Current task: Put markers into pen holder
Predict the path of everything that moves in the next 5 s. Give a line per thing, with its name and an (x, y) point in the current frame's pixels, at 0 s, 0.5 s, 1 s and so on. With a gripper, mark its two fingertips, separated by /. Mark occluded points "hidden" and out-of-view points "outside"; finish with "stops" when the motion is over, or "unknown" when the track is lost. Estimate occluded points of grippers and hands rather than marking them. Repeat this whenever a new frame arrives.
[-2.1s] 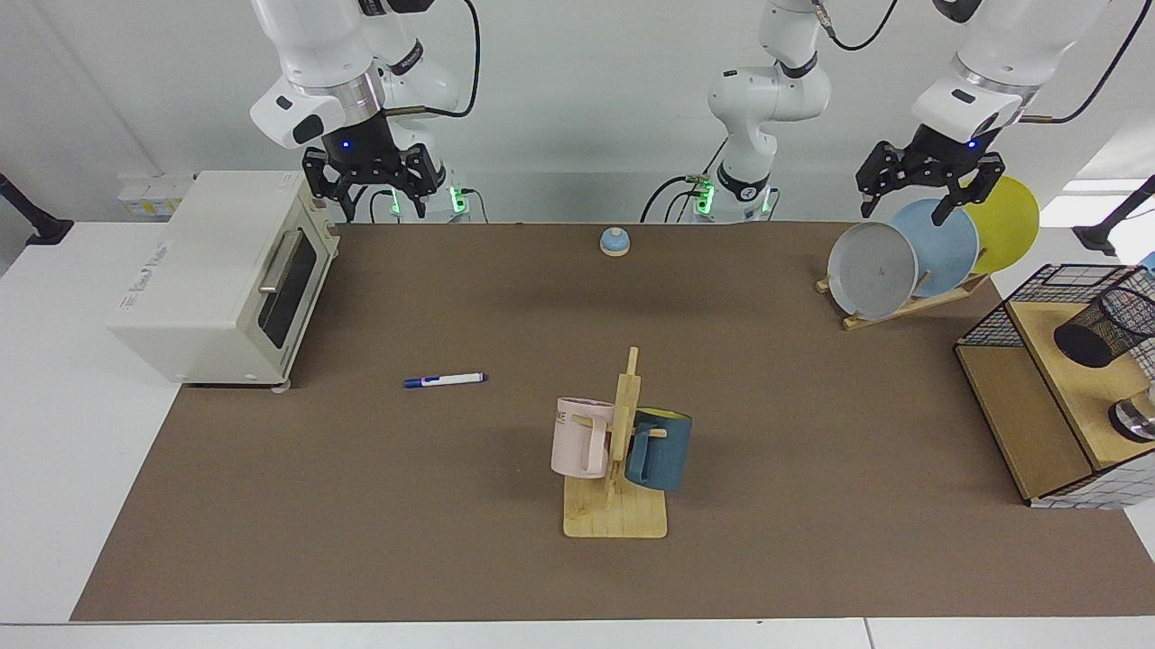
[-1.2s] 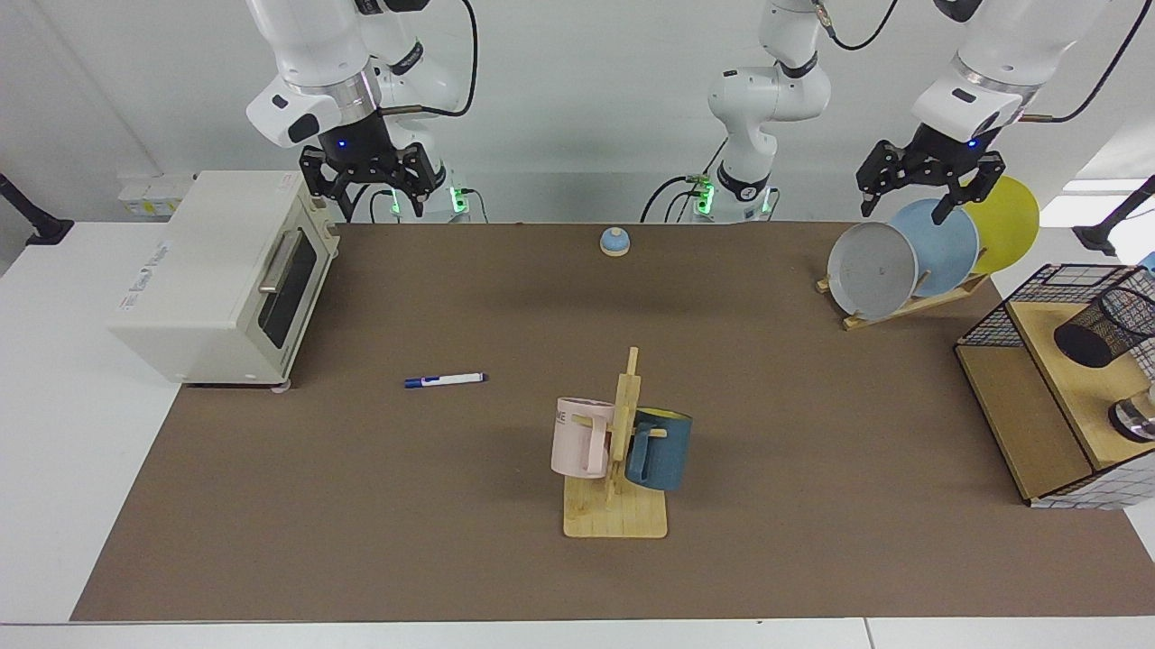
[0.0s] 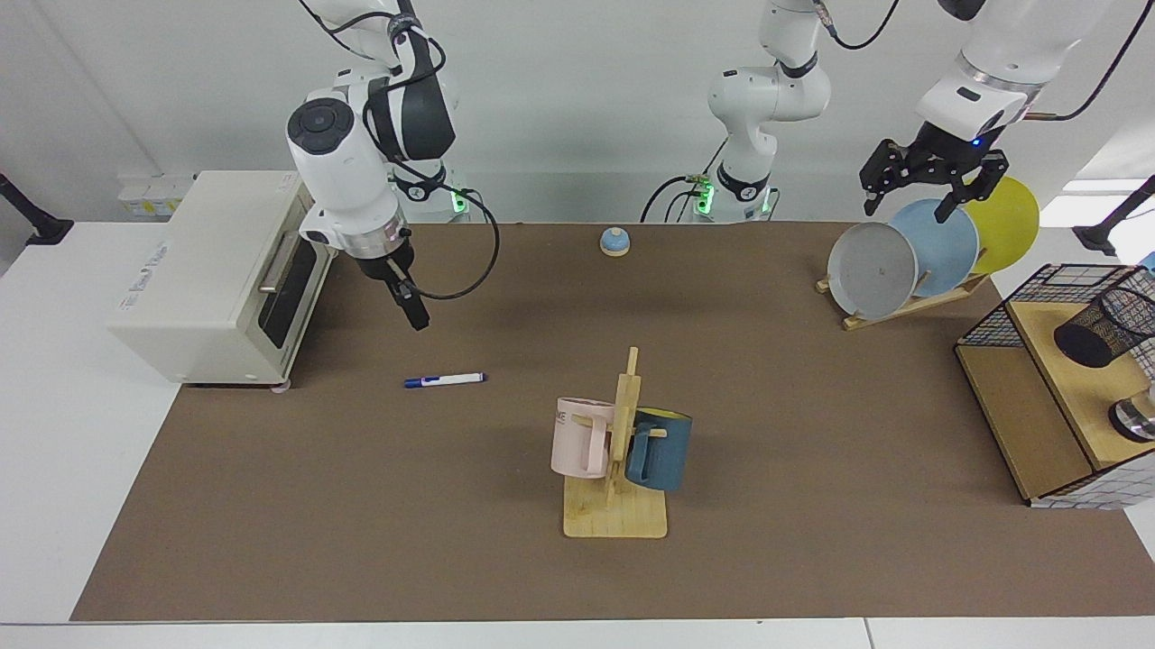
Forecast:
white marker with blue cap: (444, 380) (444, 380) (444, 380) (444, 380) (444, 380) (444, 382) (444, 384) (437, 358) (427, 311) (431, 267) (472, 250)
robot's left gripper: (871, 211)/(936, 217) (870, 209)/(936, 215) (870, 207)/(936, 213) (870, 207)/(936, 213) (870, 207)/(935, 213) (869, 207)/(934, 213) (869, 206)/(934, 212) (869, 206)/(934, 212) (869, 206)/(934, 212) (875, 202)/(939, 207) (846, 200)/(910, 210)
robot's right gripper: (401, 288)/(422, 326) (426, 317)/(436, 355) (426, 350)/(433, 388) (432, 375)/(438, 413) (434, 375)/(440, 413) (436, 373)/(441, 403) (437, 384)/(438, 394) (433, 372)/(434, 379) (419, 314)/(421, 321) (422, 265)/(424, 273) (464, 251)/(466, 259)

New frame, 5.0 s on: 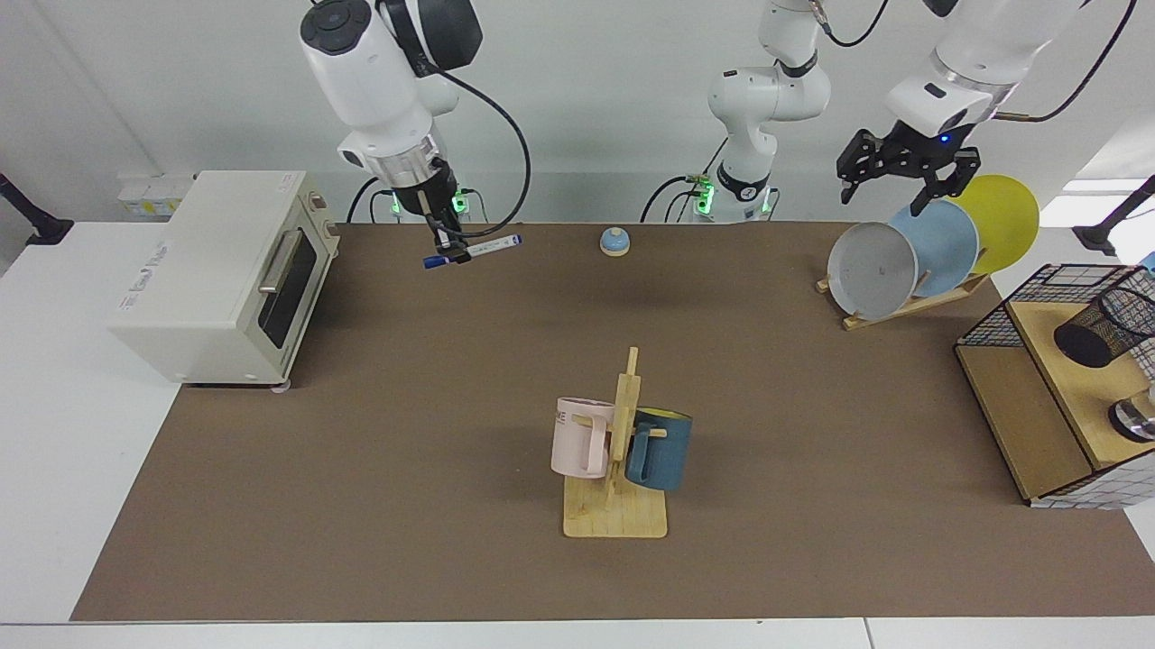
white marker with blue cap: (471, 251) (548, 224) (568, 223) (579, 221) (586, 219) stops
robot's left gripper: (846, 200)/(911, 210) (766, 187)/(820, 217) (740, 197)/(771, 231) (650, 190)/(667, 222) (614, 190)/(631, 217) (605, 194)/(622, 219) (610, 202)/(626, 225) (613, 208)/(623, 222) stops
robot's right gripper: (463, 252)/(465, 259) (536, 228)/(538, 235) (554, 227)/(556, 233) (575, 219)/(578, 226) stops

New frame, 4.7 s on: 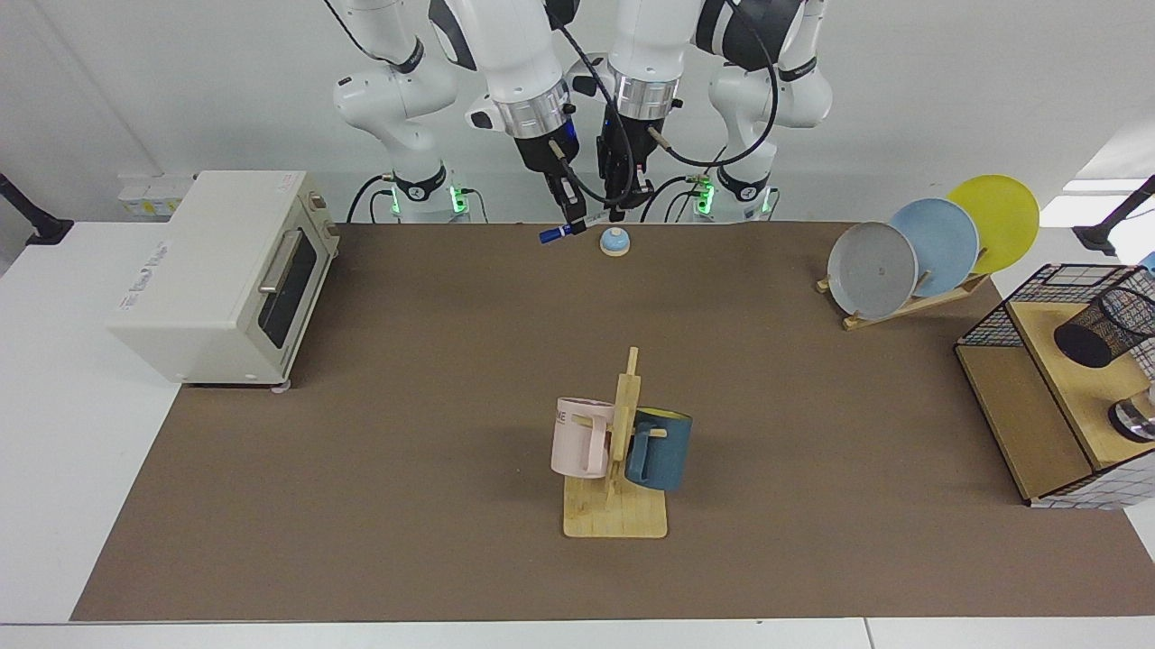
white marker with blue cap: (587, 222) (594, 229) (618, 249) (697, 284) (849, 311) (961, 291) (1051, 268) (1110, 252) hidden hidden hidden
robot's left gripper: (612, 213)/(616, 220) (619, 218)/(624, 225) (642, 235)/(648, 242) (715, 266)/(723, 272) (873, 285)/(884, 290) (996, 257)/(1008, 262) (1070, 227)/(1084, 232) outside outside outside outside
robot's right gripper: (575, 225)/(578, 231) (570, 220)/(579, 235) (497, 217)/(528, 246) (432, 235)/(485, 249) (379, 241)/(439, 246) (357, 234)/(421, 239) (329, 218)/(395, 223) (333, 211)/(397, 216) (340, 207)/(404, 211) (340, 210)/(405, 213) (342, 220)/(408, 222)

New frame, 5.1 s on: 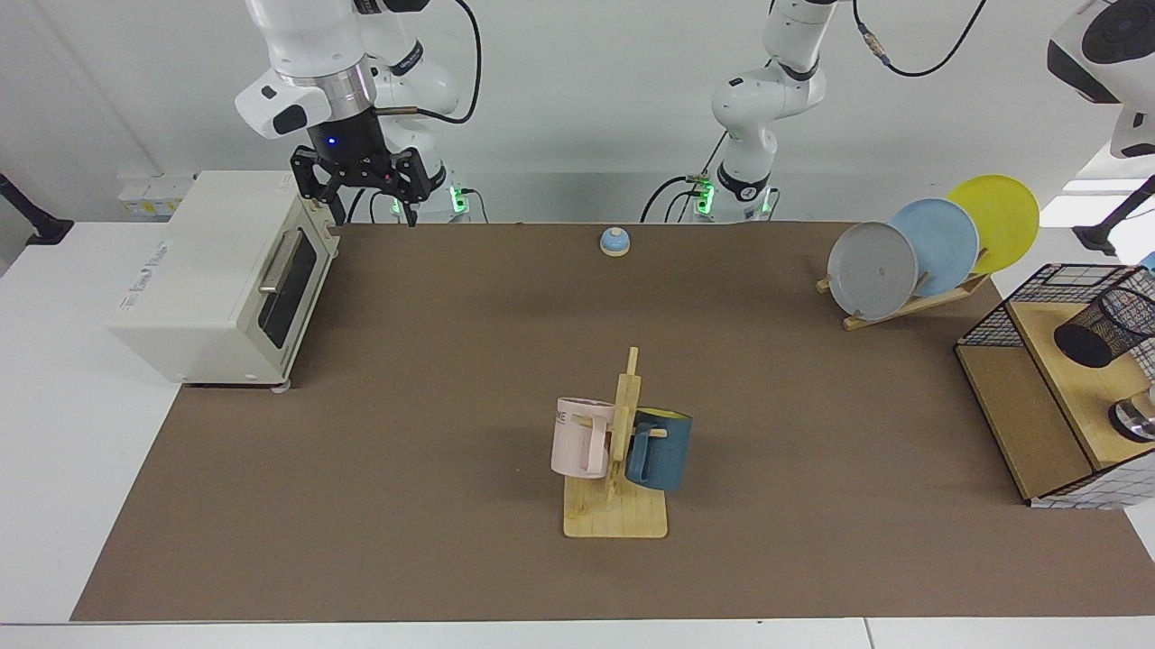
white marker with blue cap: hidden hidden hidden hidden hidden (1148, 308) (1142, 313) (1137, 318) (1135, 319) (1123, 323) (1121, 323)
robot's left gripper: outside outside outside outside outside outside outside outside outside (1152, 290)/outside outside

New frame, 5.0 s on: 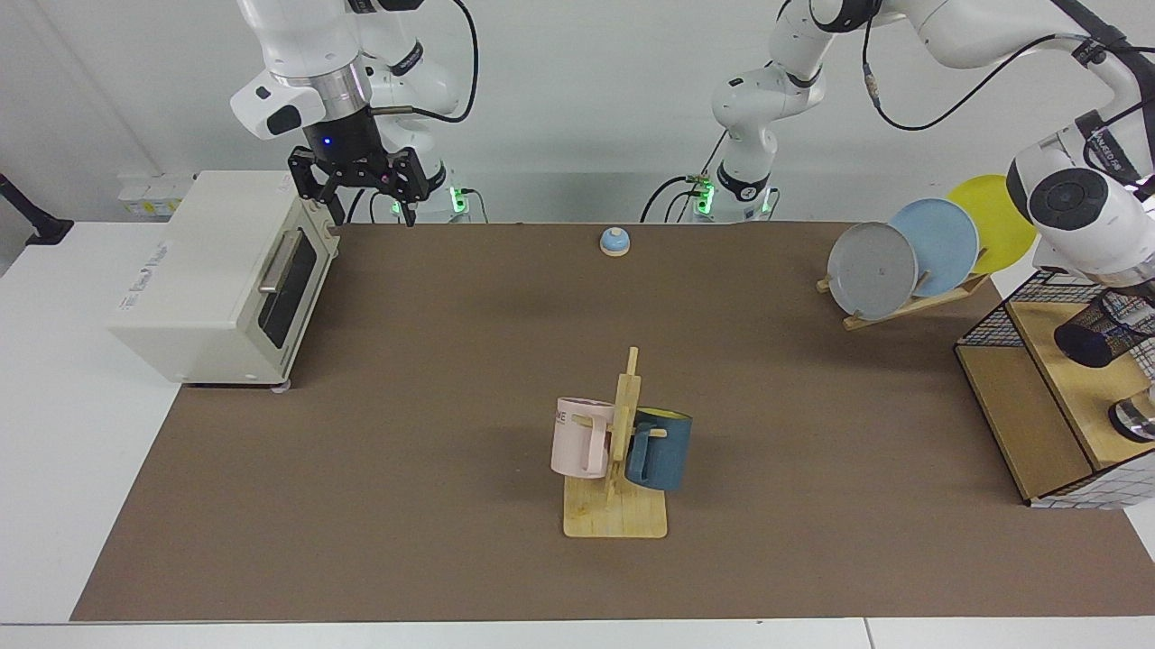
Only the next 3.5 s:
robot's left gripper: outside outside (1099, 259)/outside (945, 247)/(1015, 270) (887, 239)/(956, 255) (860, 224)/(926, 238) (874, 214)/(940, 224) (875, 210)/(942, 220)

